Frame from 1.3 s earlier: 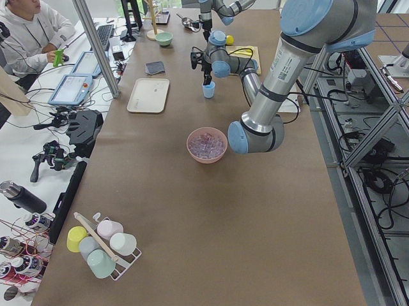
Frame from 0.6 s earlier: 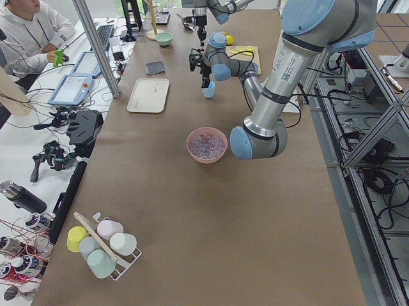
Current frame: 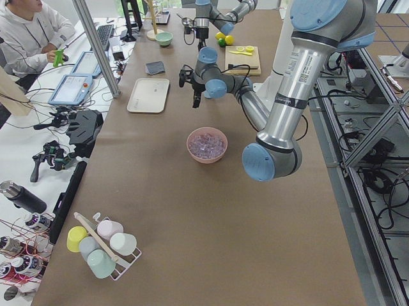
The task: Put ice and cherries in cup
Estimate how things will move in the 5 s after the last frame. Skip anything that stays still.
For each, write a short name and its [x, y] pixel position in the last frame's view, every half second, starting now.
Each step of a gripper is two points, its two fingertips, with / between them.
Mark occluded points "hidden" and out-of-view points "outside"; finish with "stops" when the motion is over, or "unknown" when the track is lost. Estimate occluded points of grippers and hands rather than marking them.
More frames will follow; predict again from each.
robot's left gripper: [194, 108]/[195, 95] [188, 118]/[190, 104] [188, 118]/[191, 104] [188, 117]/[190, 103] [179, 129]/[183, 114] [177, 176]/[186, 158] [194, 218]/[200, 196] [200, 225]/[205, 202] [202, 227]/[206, 203] [199, 225]/[204, 202] [197, 223]/[202, 200]
robot's right gripper: [201, 63]/[201, 63] [207, 73]/[207, 73] [209, 77]/[209, 77] [210, 79]/[209, 77] [200, 57]/[198, 53] [199, 33]/[194, 28] [206, 13]/[201, 9] [210, 8]/[206, 3] [210, 5]/[206, 1] stops

